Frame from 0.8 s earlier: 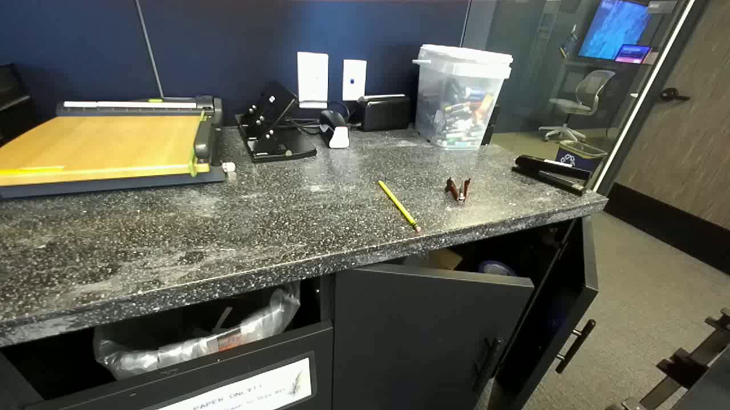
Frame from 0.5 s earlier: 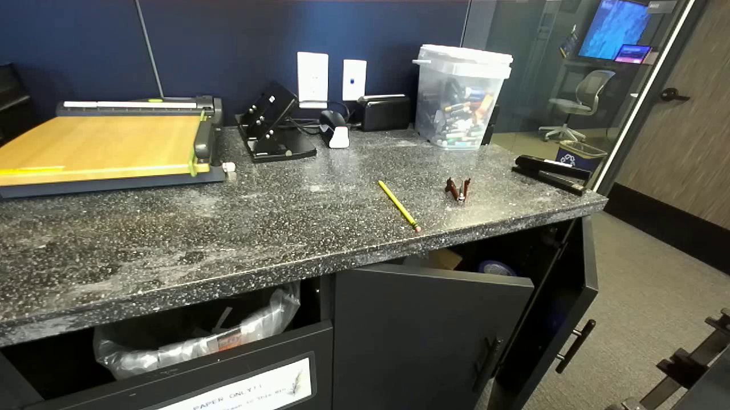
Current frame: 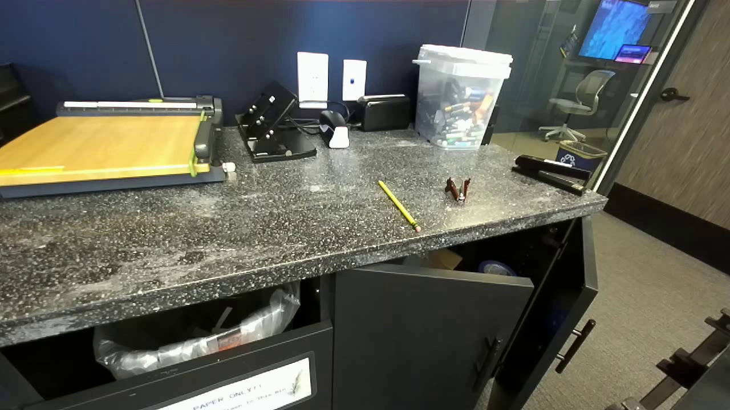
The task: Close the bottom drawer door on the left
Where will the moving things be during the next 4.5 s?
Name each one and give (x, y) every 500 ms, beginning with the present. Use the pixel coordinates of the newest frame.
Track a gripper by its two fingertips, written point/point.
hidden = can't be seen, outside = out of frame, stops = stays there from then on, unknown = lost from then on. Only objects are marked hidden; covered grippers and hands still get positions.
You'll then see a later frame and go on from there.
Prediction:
black cabinet door with bar handle: (420, 341) (420, 341) (420, 341) (420, 341) (420, 341) (420, 341) (419, 340) (414, 336) (404, 332) (397, 329)
gripper: outside (626, 163)/(552, 147) (604, 247)/(535, 243) (591, 280)/(523, 280) (562, 292)/(500, 295) (537, 306)/(479, 312) (506, 303)/(454, 307) (482, 287)/(434, 288) (457, 265)/(412, 263) (506, 284)/(457, 289)

